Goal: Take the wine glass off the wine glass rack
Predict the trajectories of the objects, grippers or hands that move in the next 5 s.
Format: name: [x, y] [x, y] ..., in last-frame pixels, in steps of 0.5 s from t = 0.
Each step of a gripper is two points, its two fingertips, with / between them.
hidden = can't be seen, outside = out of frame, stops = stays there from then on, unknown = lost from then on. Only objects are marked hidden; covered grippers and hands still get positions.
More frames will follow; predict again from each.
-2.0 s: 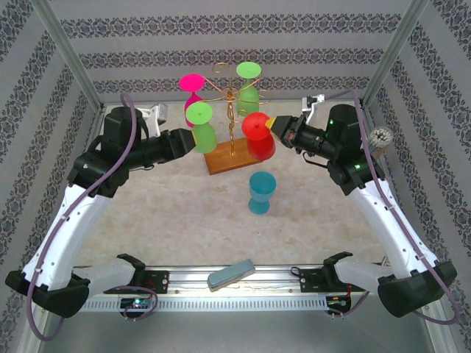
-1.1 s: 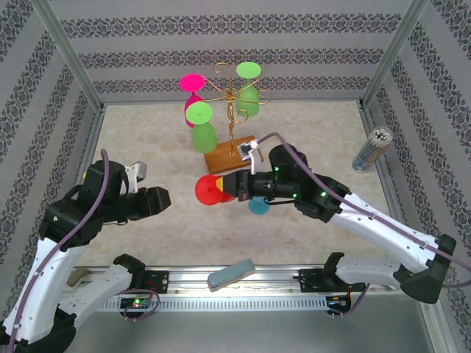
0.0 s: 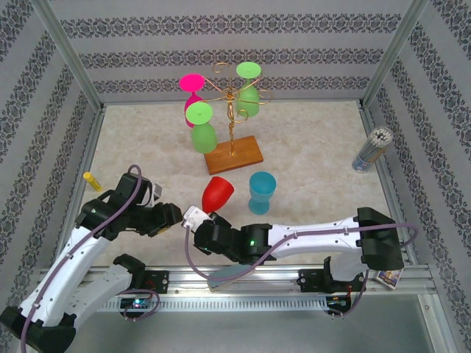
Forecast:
red wine glass: [213, 199] [213, 195] [213, 192] [220, 190] [224, 192] [223, 192] [223, 191] [222, 189] [223, 187] stops
robot's left gripper: [170, 225]/[181, 219] [182, 223]/[192, 216] [188, 218]/[193, 214] [192, 214]/[193, 214] [193, 212]/[193, 212] [193, 210]/[193, 210] [194, 211]/[194, 211] [197, 205]/[197, 205] stops
robot's right gripper: [196, 225]/[196, 224] [196, 222]/[196, 222] [195, 221]/[195, 220] [195, 221]/[195, 220] [193, 222]/[197, 217] [192, 220]/[198, 213] [190, 207]/[195, 201] [221, 181]/[231, 175] [225, 180]/[234, 176] [224, 182]/[227, 180] [222, 184]/[226, 182]

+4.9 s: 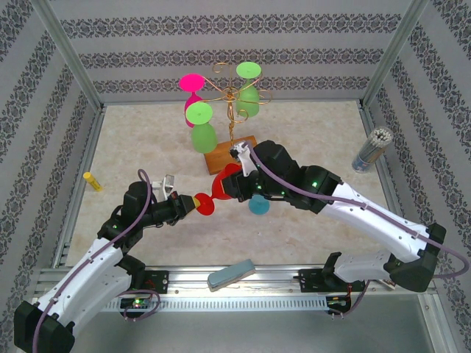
red wine glass: [223, 185] [222, 186] [224, 185] [223, 189] [224, 193] [229, 194] [231, 196] stops
robot's left gripper: [199, 203]/[199, 203] [198, 203]/[198, 202] [190, 205]/[195, 200] [170, 203]/[178, 199] [163, 201]/[173, 197] [163, 200]/[173, 197] [163, 201]/[173, 198] [163, 201]/[173, 197] [163, 200]/[173, 197] [163, 200]/[173, 197] [163, 192]/[173, 189]
robot's right gripper: [222, 183]/[227, 181] [222, 184]/[222, 183] [222, 183]/[222, 183] [216, 196]/[216, 196] [217, 198]/[217, 198] [219, 197]/[219, 197] [222, 197]/[222, 197] [223, 199]/[223, 198] [221, 200]/[226, 196] [219, 196]/[228, 190] [225, 183]/[237, 177]

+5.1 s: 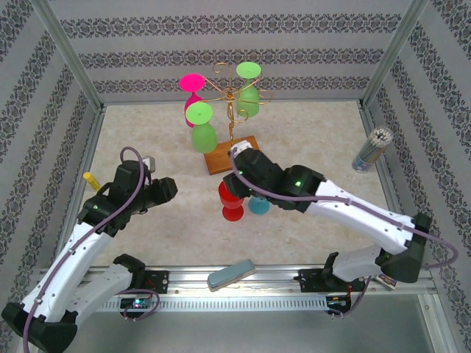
robot's left gripper: [164, 189]/[174, 186] [173, 164]/[184, 160] [174, 136]/[183, 131] [165, 120]/[174, 114] [163, 119]/[172, 113] [161, 119]/[170, 113] [160, 119]/[168, 113] stops
robot's right gripper: [229, 179]/[241, 173] [233, 154]/[246, 150] [211, 140]/[225, 139] [205, 133]/[218, 136] [204, 123]/[214, 128] [207, 120]/[214, 125] [205, 120]/[211, 125] [206, 119]/[212, 123] [206, 118]/[212, 122] stops

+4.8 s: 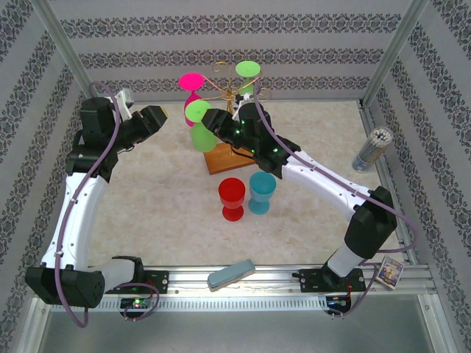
green wine glass: [202, 127] [202, 126] [202, 124] [204, 121] [204, 121] [204, 121] [204, 121] [204, 119] [203, 117] stops
robot's right gripper: [204, 115]/[211, 121] [204, 117]/[209, 121] [205, 116]/[207, 118] [206, 116]/[206, 116] [206, 117]/[207, 117] [208, 117]/[208, 117] [208, 117]/[208, 117] [207, 115]/[207, 115] [208, 112]/[208, 112] [209, 108]/[209, 108] [207, 107]/[207, 108]

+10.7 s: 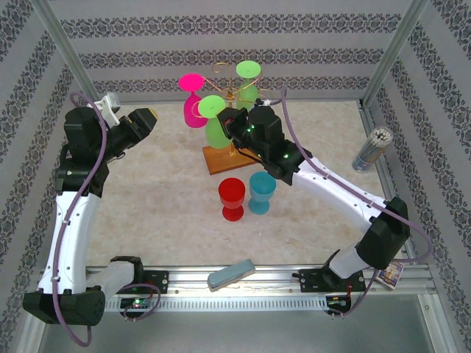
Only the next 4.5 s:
green wine glass: [215, 122] [209, 134] [203, 145] [196, 158] [181, 175] [180, 184] [179, 184] [180, 176] [182, 171] [182, 171]
robot's left gripper: [147, 120]/[155, 114] [142, 127]/[151, 120] [136, 144]/[146, 138] [133, 167]/[144, 161] [135, 181]/[146, 175] [138, 195]/[149, 189] [141, 201]/[153, 194] [147, 203]/[158, 196] [153, 202]/[162, 195] [158, 201]/[164, 195]
robot's right gripper: [219, 113]/[219, 114] [225, 122]/[225, 122] [212, 137]/[212, 137] [198, 153]/[198, 153] [181, 178]/[182, 178] [174, 198]/[174, 198] [171, 212]/[171, 211] [172, 205]/[173, 205] stops

